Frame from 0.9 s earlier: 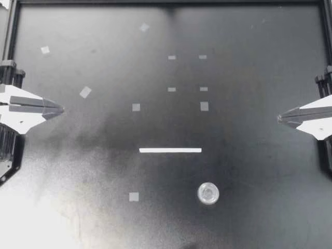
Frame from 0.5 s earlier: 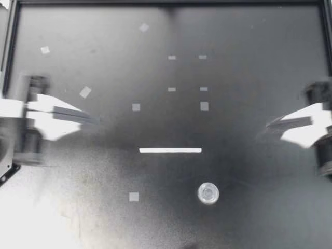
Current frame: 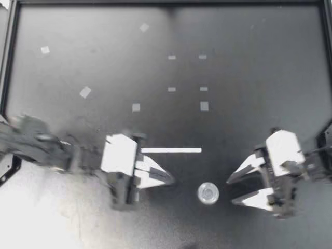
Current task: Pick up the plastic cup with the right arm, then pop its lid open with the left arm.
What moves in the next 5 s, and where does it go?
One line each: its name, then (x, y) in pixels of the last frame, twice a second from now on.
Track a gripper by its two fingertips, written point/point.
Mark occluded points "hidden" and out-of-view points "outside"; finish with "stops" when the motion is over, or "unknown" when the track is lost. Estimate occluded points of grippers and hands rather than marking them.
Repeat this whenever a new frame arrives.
clear plastic cup: (208, 193) (208, 193) (208, 193) (208, 194) (207, 195) (207, 194) (208, 191) (210, 189) (213, 171) (202, 163) (200, 168)
clear plastic lid: (209, 193) (209, 193) (209, 193) (208, 193) (204, 193) (202, 191) (204, 189) (206, 188) (212, 170) (202, 162) (200, 166)
robot's left gripper: (165, 175)/(165, 175) (189, 186)/(189, 186) (196, 188)/(196, 188) (198, 189)/(198, 189) (198, 189)/(198, 189) (196, 189)/(196, 189) (196, 189)/(196, 189) (193, 184)/(193, 184) (173, 156)/(178, 167) (183, 158)/(184, 156) (183, 158)/(184, 158)
robot's right gripper: (240, 203)/(233, 174) (226, 202)/(224, 173) (224, 204)/(221, 176) (218, 207)/(216, 179) (215, 208)/(213, 180) (213, 207)/(211, 179) (209, 202)/(209, 177) (212, 196)/(212, 182) (220, 180)/(218, 162) (207, 171)/(207, 154) (200, 175)/(200, 158)

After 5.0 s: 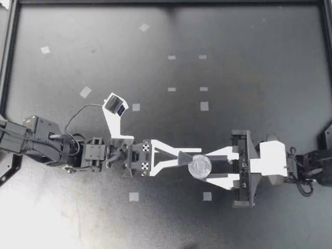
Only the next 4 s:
clear plastic cup: (200, 168) (210, 169) (218, 160) (216, 163) (214, 164) (212, 165) stops
clear plastic lid: (200, 166) (115, 216) (103, 229) stops
robot's left gripper: (183, 158)/(184, 158) (182, 148)/(182, 163) (161, 137)/(159, 177) (158, 140)/(156, 179) (160, 140)/(157, 179) stops
robot's right gripper: (200, 175)/(200, 158) (211, 178)/(210, 162) (219, 171)/(217, 154) (216, 174)/(215, 157) (213, 175)/(212, 158) stops

